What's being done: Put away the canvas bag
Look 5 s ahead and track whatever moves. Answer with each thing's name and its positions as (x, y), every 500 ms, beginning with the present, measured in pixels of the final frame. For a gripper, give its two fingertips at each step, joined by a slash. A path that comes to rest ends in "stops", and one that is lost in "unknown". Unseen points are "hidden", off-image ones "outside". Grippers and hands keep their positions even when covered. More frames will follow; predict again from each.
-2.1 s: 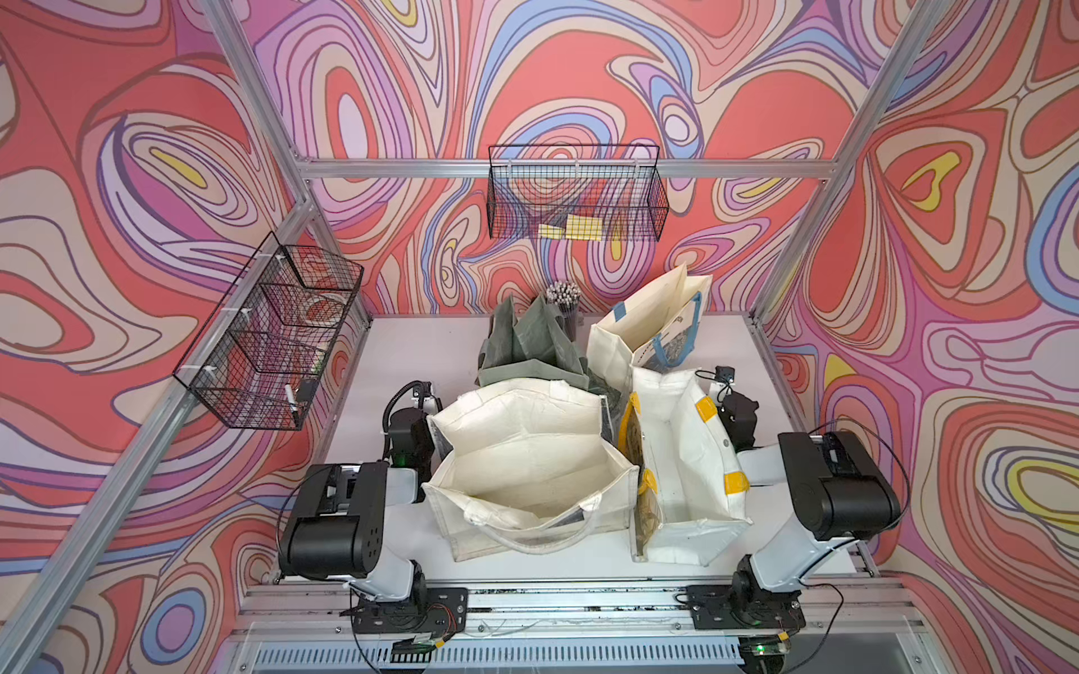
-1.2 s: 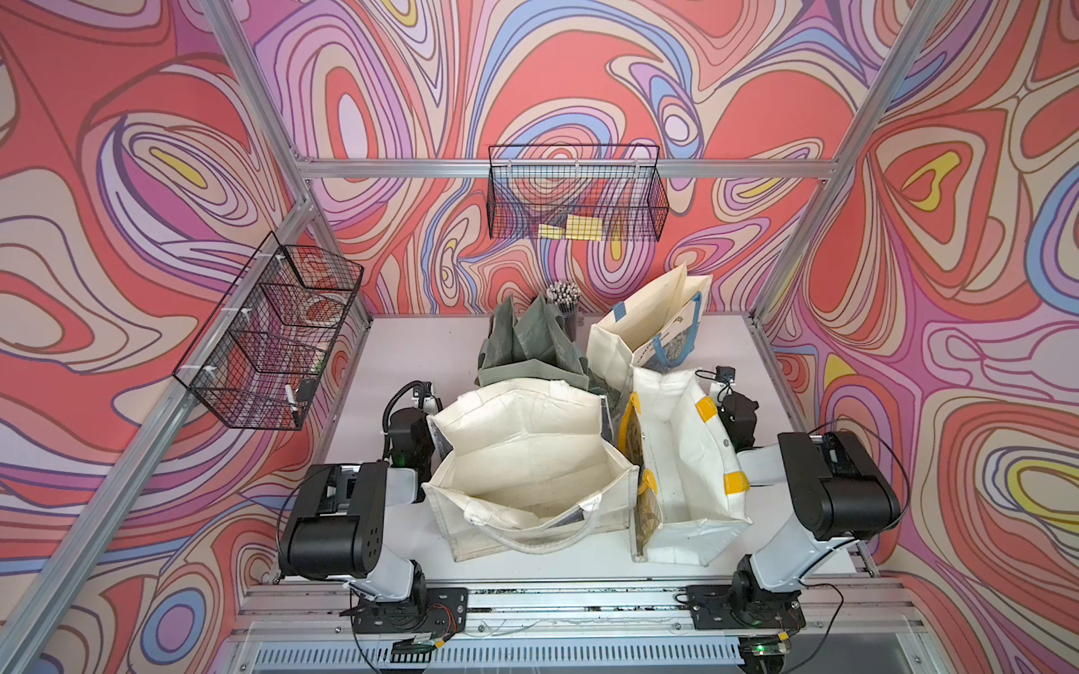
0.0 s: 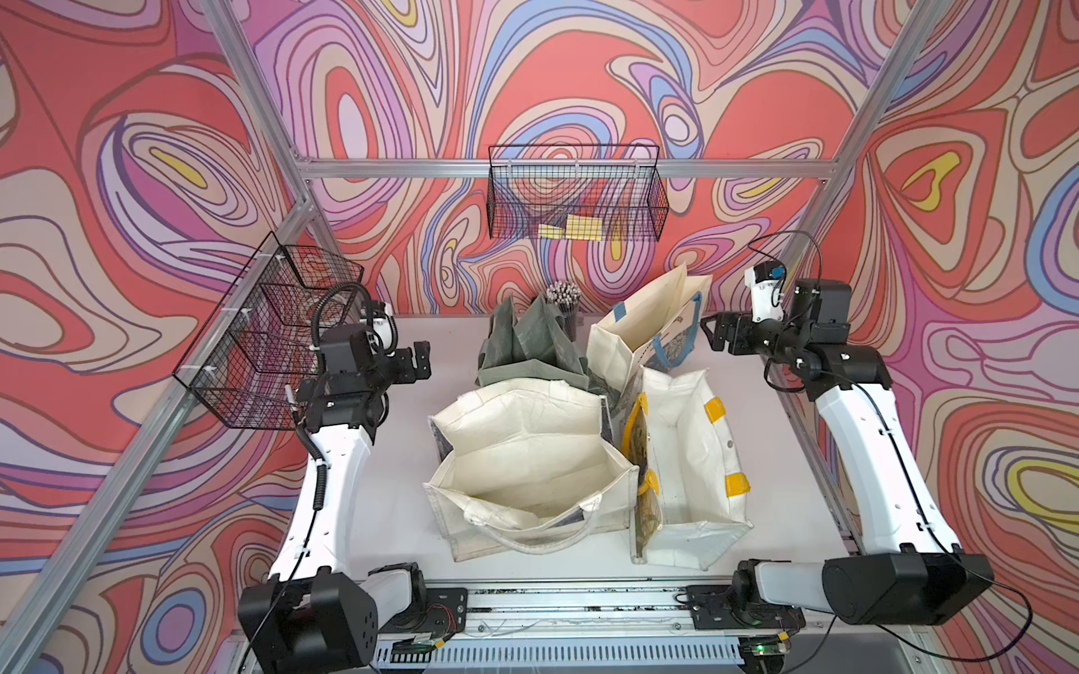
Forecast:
robot's left gripper: (383, 346)/(428, 345) (461, 331)/(499, 344) (511, 385)/(542, 412) (528, 463)/(553, 499) (521, 495)/(545, 535) (516, 489)/(534, 520) (523, 498)/(529, 511) (525, 481)/(525, 482) stops
robot's right gripper: (702, 322)/(741, 321) (623, 362)/(648, 351) (598, 382)/(619, 369) (590, 388)/(606, 378) (585, 400)/(596, 390) (578, 406)/(590, 391) (570, 407)/(578, 395) (572, 415)/(579, 401) (573, 412)/(580, 401) (554, 409)/(565, 395) (556, 403)/(557, 402)

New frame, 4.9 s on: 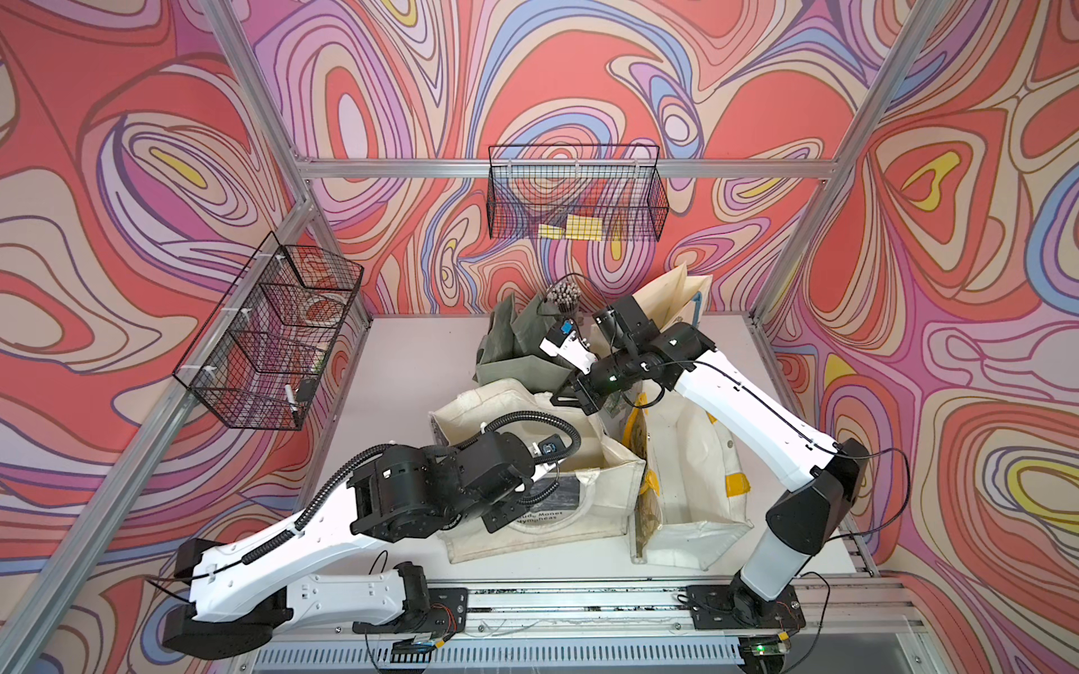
cream canvas tote with Monet print: (531, 472) (528, 478) (520, 474) (516, 477) (514, 477) (515, 479) (516, 481) (515, 483) (514, 484) (510, 476) (501, 470)
robot's left gripper: (524, 476)/(525, 477) (512, 463)/(513, 464) (516, 446)/(517, 446) (510, 437)/(514, 440) (489, 418)/(515, 447) (482, 403)/(512, 442) (501, 405)/(521, 446) (516, 425)/(524, 458) (521, 442)/(521, 444) (503, 433)/(504, 435) (492, 432)/(493, 434)
robot's right gripper: (554, 402)/(554, 401) (574, 412)/(575, 412) (575, 425)/(575, 424) (568, 441)/(568, 440) (568, 444)/(568, 443) (566, 448)/(566, 447) (564, 451)/(564, 450) (563, 449)/(564, 448) (564, 449)/(565, 445) (578, 428)/(589, 397) (594, 479)/(604, 446)

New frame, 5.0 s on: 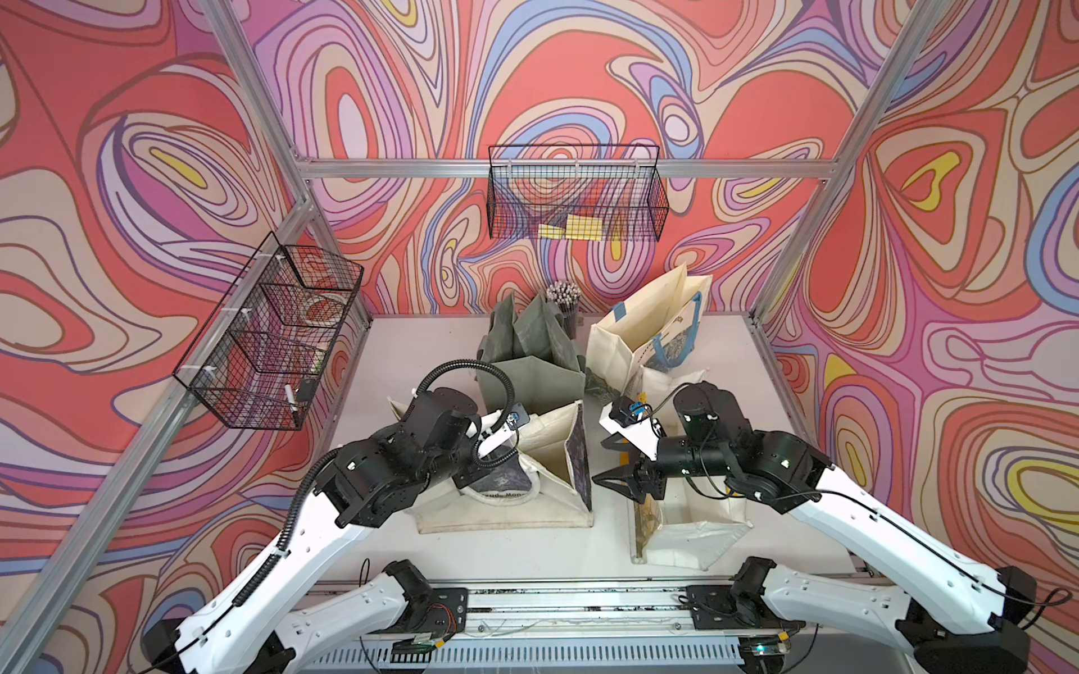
cream canvas tote with Monet print: (501, 470) (501, 472) (502, 476) (506, 479) (509, 483) (511, 486) (513, 488) (517, 483) (515, 479) stops
robot's left gripper: (492, 432)/(493, 434) (492, 432)/(492, 433) (489, 436)/(489, 437) (494, 439)/(494, 440) (502, 445)/(502, 446) (504, 449)/(505, 451) (508, 450)/(508, 452) (512, 445)/(512, 446) (513, 430)/(514, 441) (523, 401)/(540, 442) (554, 398)/(572, 442)
robot's right gripper: (594, 479)/(604, 446) (596, 506)/(601, 465) (564, 495)/(571, 461) (561, 486)/(569, 445) (570, 463)/(587, 412) (576, 456)/(595, 404) (576, 453)/(593, 400) (585, 440)/(594, 408) (585, 426)/(586, 421) stops

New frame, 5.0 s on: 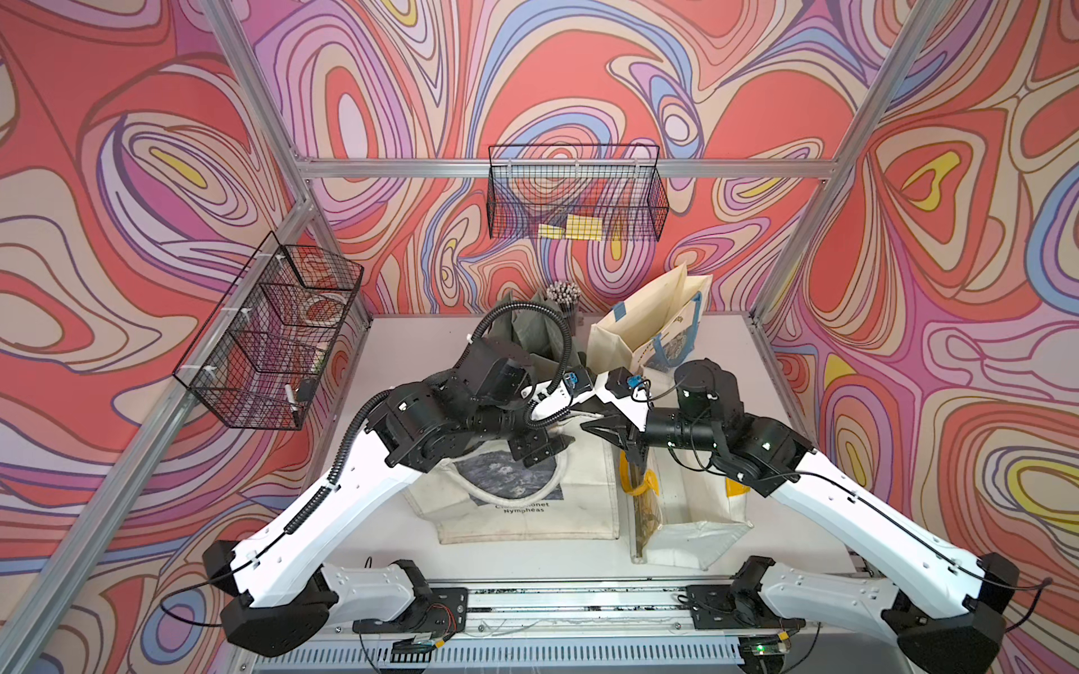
cream canvas tote with Monet print: (513, 475) (514, 475) (512, 474) (511, 468) (502, 463) (496, 458) (506, 443) (519, 440) (533, 447) (543, 450) (544, 450)
robot's left gripper: (554, 396)/(572, 439) (554, 406)/(567, 439) (556, 425)/(557, 429) (546, 427)/(547, 433) (528, 409)/(529, 416) (515, 391)/(517, 397) (503, 380)/(510, 394) (487, 349)/(511, 397) (528, 344)/(544, 399) (531, 337)/(549, 392) (537, 346)/(549, 382)
robot's right gripper: (583, 425)/(584, 420) (584, 428)/(585, 423) (582, 431)/(587, 412) (578, 452)/(587, 420) (571, 457)/(578, 431) (563, 451)/(567, 434) (572, 427)/(573, 425) (581, 418)/(582, 415) (591, 413)/(592, 411) (599, 413)/(599, 410) (600, 410)/(600, 407)

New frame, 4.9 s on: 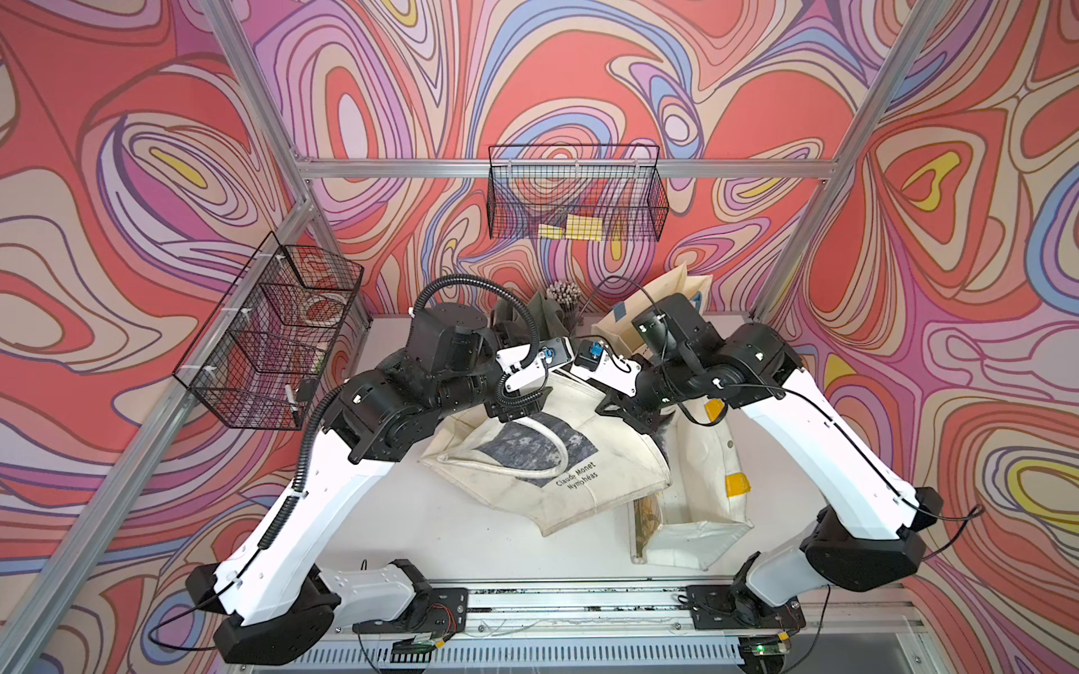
cream canvas tote with Monet print: (545, 450) (541, 448) (526, 443) (523, 440) (538, 440) (545, 443) (547, 445) (541, 443) (533, 443) stops
robot's left gripper: (533, 338)/(550, 387) (540, 363)/(542, 368) (515, 357)/(517, 361) (501, 358)/(504, 362) (498, 337)/(518, 384) (544, 356)/(555, 403) (543, 359)/(553, 405) (548, 378)/(548, 381) (517, 383)/(517, 385) (508, 376)/(513, 389) (546, 356)/(557, 395)
robot's right gripper: (600, 411)/(601, 408) (597, 416)/(599, 407) (593, 449)/(599, 430) (599, 430)/(599, 427) (602, 418)/(603, 415) (605, 414)/(606, 411) (604, 412)/(605, 409) (600, 411)/(601, 408) (602, 419)/(610, 397) (597, 405)/(599, 402) (594, 396)/(595, 393)

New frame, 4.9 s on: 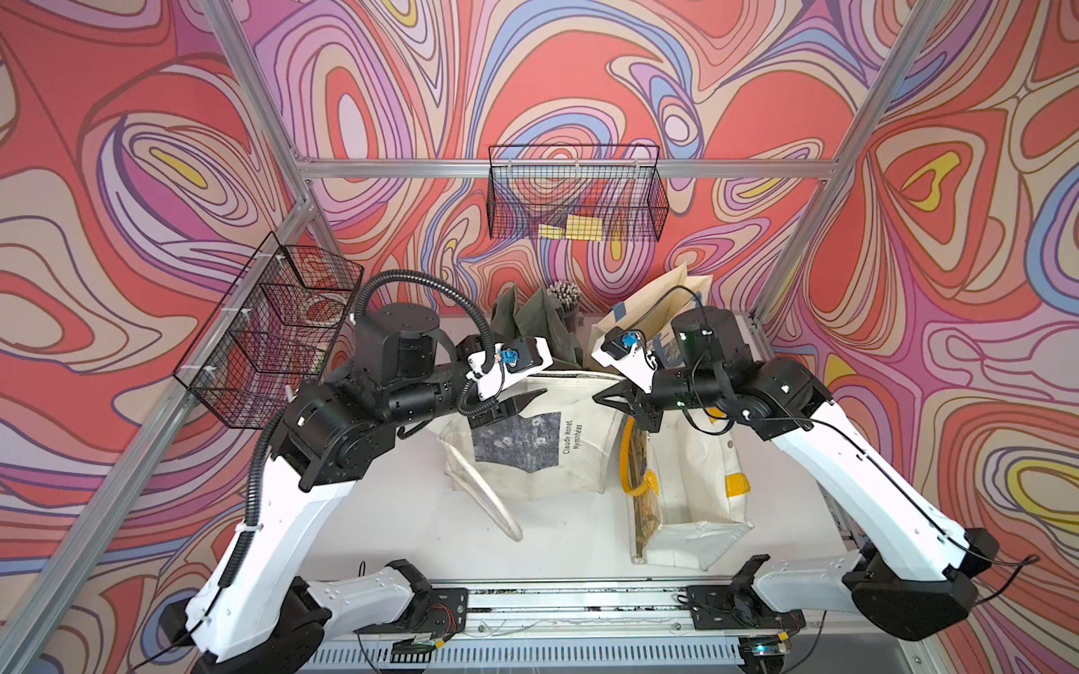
cream canvas tote with Monet print: (526, 438) (528, 441) (526, 447) (519, 449) (510, 448) (508, 444) (528, 438) (558, 431) (553, 438) (551, 438) (536, 436)
robot's left gripper: (533, 351)/(546, 390) (559, 362)/(570, 404) (570, 383)/(571, 384) (560, 390)/(560, 393) (543, 381)/(543, 384) (532, 371)/(534, 374) (520, 339)/(536, 380) (557, 322)/(571, 374) (549, 322)/(562, 375) (548, 354)/(549, 358) (525, 354)/(527, 358)
robot's right gripper: (595, 397)/(596, 394) (595, 402)/(596, 399) (590, 401)/(591, 398) (583, 422)/(590, 399) (577, 431)/(582, 414) (579, 428)/(580, 427) (586, 413)/(587, 411) (602, 408)/(603, 406) (598, 412)/(598, 410) (594, 413)/(595, 409) (584, 442)/(589, 425)

